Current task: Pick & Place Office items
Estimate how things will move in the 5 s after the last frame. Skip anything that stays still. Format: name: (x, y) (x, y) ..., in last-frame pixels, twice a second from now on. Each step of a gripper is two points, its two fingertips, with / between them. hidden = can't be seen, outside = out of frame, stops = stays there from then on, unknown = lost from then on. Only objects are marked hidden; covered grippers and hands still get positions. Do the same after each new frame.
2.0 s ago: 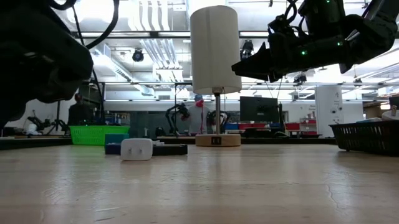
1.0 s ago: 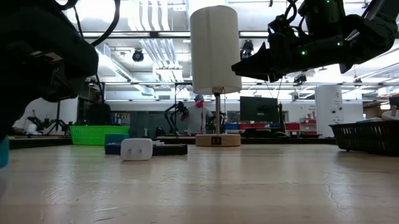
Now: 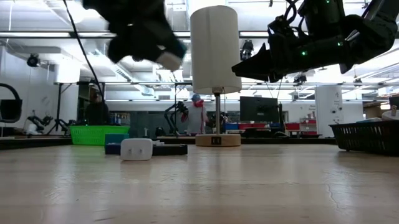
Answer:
teal and white wall charger: (172, 55) (206, 66) (217, 86) (225, 108) (233, 133) (234, 133) (237, 135) (246, 144) stops
robot's left gripper: (177, 63)/(186, 53) (216, 73)/(221, 67) (220, 93)/(222, 89) (230, 116)/(232, 112) (236, 138)/(239, 136) (237, 138)/(241, 136) (238, 138)/(240, 136) (237, 139)/(241, 136) (237, 111)/(240, 105) (198, 47)/(195, 36) (167, 26)/(159, 14)

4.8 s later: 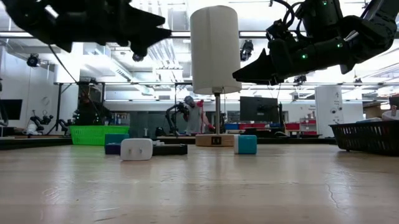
teal and white wall charger: (246, 144) (246, 144) (246, 144) (246, 144) (246, 144) (247, 144) (248, 144) (248, 144) (247, 144) (246, 138) (287, 106)
robot's left gripper: (172, 32)/(165, 20) (166, 26)/(159, 13) stops
robot's right gripper: (232, 77)/(235, 80) (232, 77)/(235, 79) (231, 74)/(235, 81) (236, 86)/(236, 93) (247, 98)/(243, 104) (236, 138)/(235, 137) (242, 145)/(241, 143) (243, 147)/(242, 144) (240, 145)/(239, 143) (238, 138)/(238, 137) (264, 101)/(266, 104)

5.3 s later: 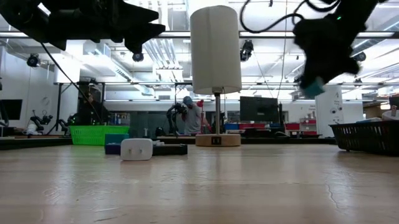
teal and white wall charger: (312, 87) (358, 96) (380, 111) (379, 116) hidden hidden hidden hidden hidden hidden hidden
robot's right gripper: (303, 87)/(309, 92) (351, 99)/(363, 100) (377, 114)/(393, 112) (373, 113)/(393, 111) (338, 95)/(355, 95) (280, 81)/(290, 82) (252, 64)/(257, 68) (248, 64)/(252, 68) stops

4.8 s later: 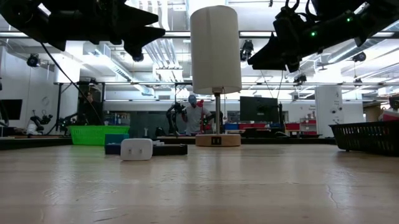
robot's left gripper: (166, 32)/(159, 19) (161, 53)/(160, 37) (132, 67)/(137, 54) (34, 70)/(41, 50) outside outside outside outside outside outside outside

